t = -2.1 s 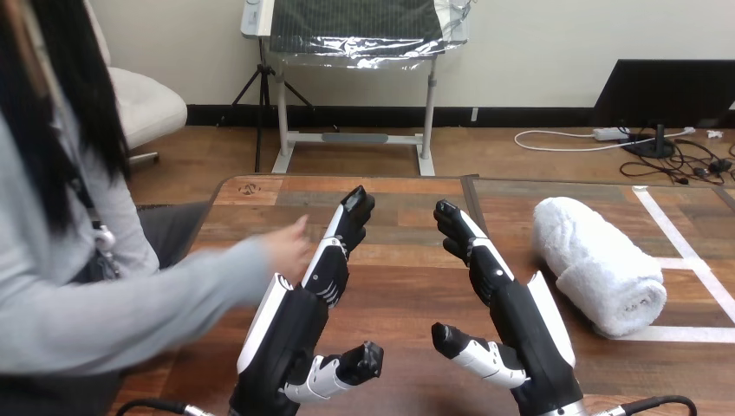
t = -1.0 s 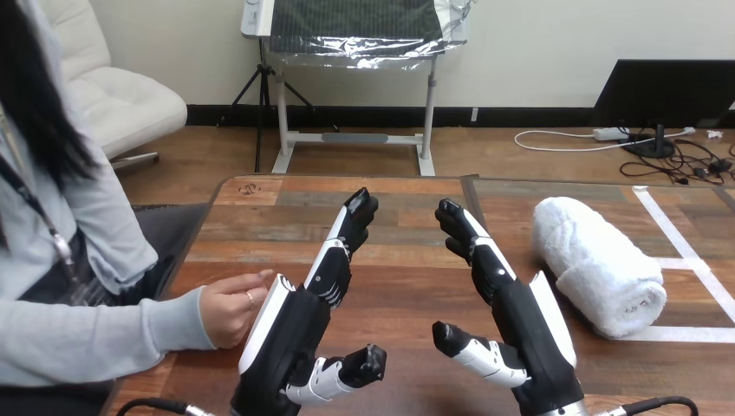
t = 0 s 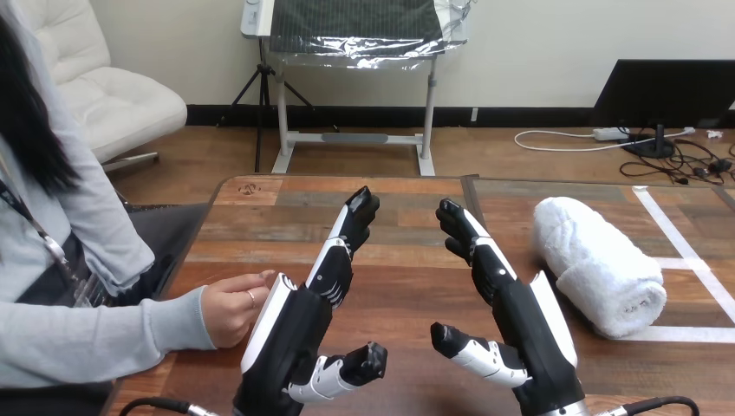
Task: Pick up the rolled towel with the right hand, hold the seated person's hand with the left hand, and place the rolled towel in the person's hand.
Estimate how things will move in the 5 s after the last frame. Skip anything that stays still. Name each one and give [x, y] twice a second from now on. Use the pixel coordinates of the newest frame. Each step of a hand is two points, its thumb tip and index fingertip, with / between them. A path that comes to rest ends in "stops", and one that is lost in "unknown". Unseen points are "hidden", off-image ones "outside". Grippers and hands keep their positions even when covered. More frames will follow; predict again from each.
right robot hand: [434, 331]/[443, 201] [441, 326]/[452, 198] [461, 302]/[483, 184] [506, 246]/[545, 132] [537, 202]/[594, 91] [553, 178]/[621, 78] [568, 154]/[645, 70] [589, 121]/[674, 46] [590, 109]/[676, 40] [581, 142]/[665, 80] [574, 194]/[656, 139]

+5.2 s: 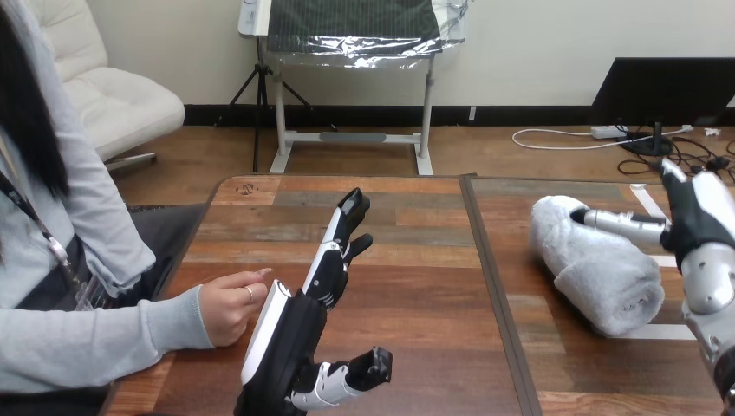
rolled white towel: [598, 267] [598, 267] [598, 267] [598, 267] [598, 267] [598, 268] [595, 271] [591, 273] [585, 274] [563, 271] [531, 263]
left robot hand: [387, 361]/[357, 188] [389, 367]/[361, 194] [389, 368]/[359, 193] [388, 371]/[361, 193] [387, 375]/[362, 194] [387, 378]/[363, 194] [390, 377]/[364, 191] [393, 378]/[365, 192] [399, 372]/[367, 197] [407, 365]/[359, 206] [404, 362]/[347, 213]
right robot hand: [572, 215]/[652, 163] [565, 239]/[637, 190] [549, 264]/[618, 226] [553, 266]/[621, 234] [558, 268]/[624, 241] [562, 272]/[627, 248] [564, 281]/[629, 251] [567, 284]/[629, 252] [560, 284]/[623, 254] [539, 282]/[601, 251] [508, 278]/[567, 245]

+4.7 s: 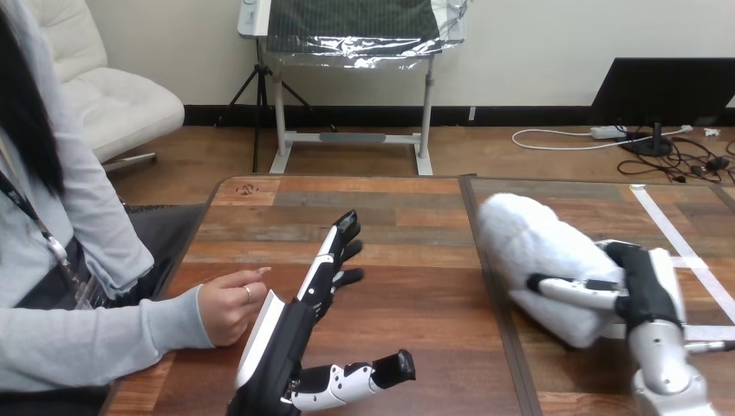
rolled white towel: [551, 269] [517, 260] [493, 246] [480, 237] [474, 236] [468, 236] [463, 236] [460, 236] [468, 233] [480, 226] [490, 218]
left robot hand: [411, 363]/[354, 210] [399, 362]/[342, 215] [374, 361]/[326, 222] [356, 359]/[315, 222] [337, 347]/[303, 212] [317, 334]/[292, 202] [294, 327]/[276, 196] [264, 327]/[253, 196] [244, 340]/[238, 213] [233, 356]/[231, 236] [224, 365]/[226, 254]
right robot hand: [528, 282]/[589, 249] [494, 276]/[552, 241] [472, 266]/[529, 227] [461, 262]/[518, 218] [455, 264]/[512, 217] [449, 265]/[506, 216] [445, 267]/[501, 216] [444, 268]/[500, 216] [451, 266]/[509, 214] [463, 261]/[524, 207] [473, 258]/[537, 200]
person's hand: [270, 268]/[265, 290] [278, 271]/[272, 291] [285, 276]/[280, 296] [290, 279]/[284, 299] [290, 280]/[285, 300] [291, 281]/[286, 301] [293, 281]/[287, 301] [295, 281]/[289, 300] [300, 282]/[292, 301] [299, 290]/[291, 307] [296, 300]/[286, 315]

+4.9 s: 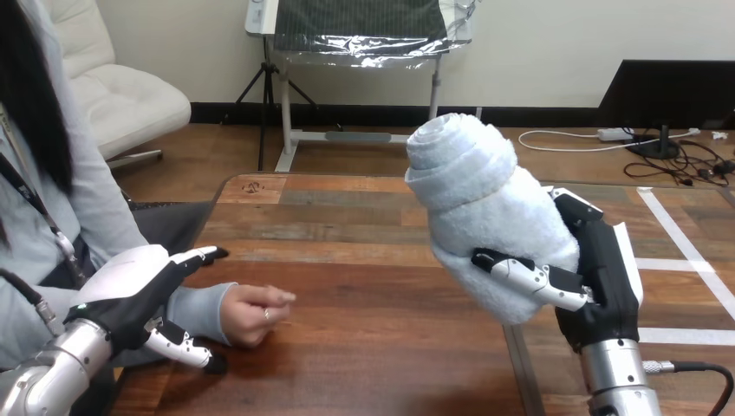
rolled white towel: [489, 218] [492, 218] [495, 218] [495, 223] [498, 225] [499, 223] [496, 229] [494, 234] [487, 243] [465, 265] [439, 277]
left robot hand: [225, 367]/[227, 253] [220, 357]/[223, 259] [215, 347]/[218, 265] [213, 343]/[214, 276] [214, 343]/[211, 285] [214, 344]/[209, 287] [217, 345]/[212, 288] [220, 345]/[214, 288] [223, 346]/[218, 289] [231, 348]/[228, 290] [240, 349]/[240, 287]
right robot hand: [473, 257]/[536, 200] [475, 260]/[540, 200] [476, 262]/[543, 201] [476, 266]/[544, 204] [479, 269]/[546, 208] [479, 266]/[547, 207] [477, 269]/[544, 214] [474, 272]/[540, 220] [468, 278]/[532, 229] [447, 294]/[506, 247] [424, 304]/[479, 256]
person's hand: [295, 298]/[286, 313] [298, 311]/[285, 323] [300, 324]/[284, 333] [302, 336]/[285, 342] [306, 339]/[288, 345] [311, 331]/[295, 338] [317, 322]/[302, 332] [324, 313]/[309, 326] [329, 307]/[316, 322] [334, 312]/[322, 328] [337, 319]/[336, 334]

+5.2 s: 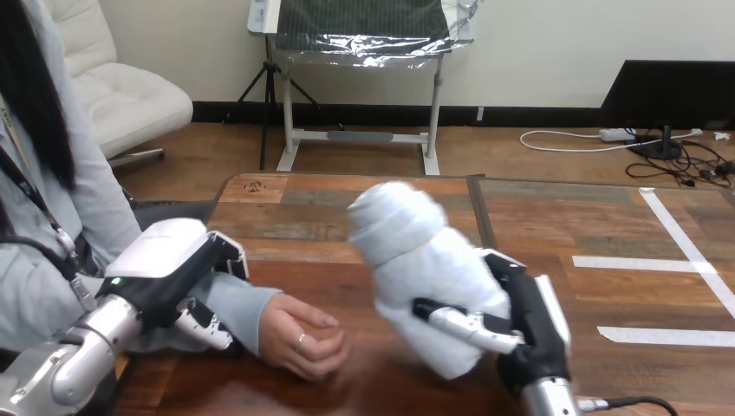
rolled white towel: [428, 279] [408, 294] [399, 307] [389, 312] [387, 314] stops
left robot hand: [243, 349]/[246, 285] [255, 340]/[260, 277] [263, 339]/[266, 274] [274, 331]/[275, 264] [281, 326]/[280, 257] [284, 326]/[283, 258] [285, 326]/[283, 258] [286, 326]/[285, 258] [288, 325]/[287, 257] stops
right robot hand: [413, 307]/[469, 257] [394, 321]/[447, 268] [386, 333]/[434, 278] [376, 339]/[422, 281] [370, 341]/[418, 282] [369, 342]/[417, 282] [368, 342]/[416, 282] [367, 343]/[415, 282] stops
person's hand: [338, 323]/[343, 336] [335, 311]/[350, 324] [307, 274]/[351, 310] [313, 236]/[373, 274] [331, 216]/[382, 241] [342, 218]/[376, 235] [348, 222]/[359, 235] [351, 229]/[354, 240] [354, 236]/[352, 246] [357, 243]/[350, 253] [358, 244]/[351, 253]

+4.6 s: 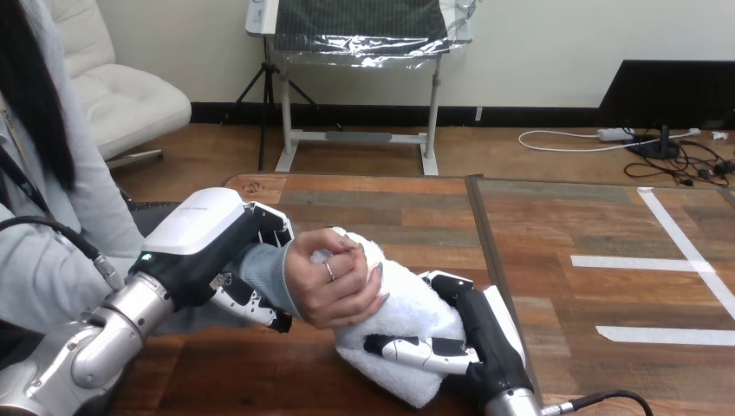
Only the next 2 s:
left robot hand: [289, 324]/[289, 256] [291, 325]/[291, 255] [295, 326]/[294, 249] [303, 327]/[301, 238] [308, 328]/[304, 231]
right robot hand: [365, 344]/[412, 282] [364, 340]/[409, 279] [365, 337]/[406, 274] [366, 334]/[403, 268] [366, 332]/[401, 264]

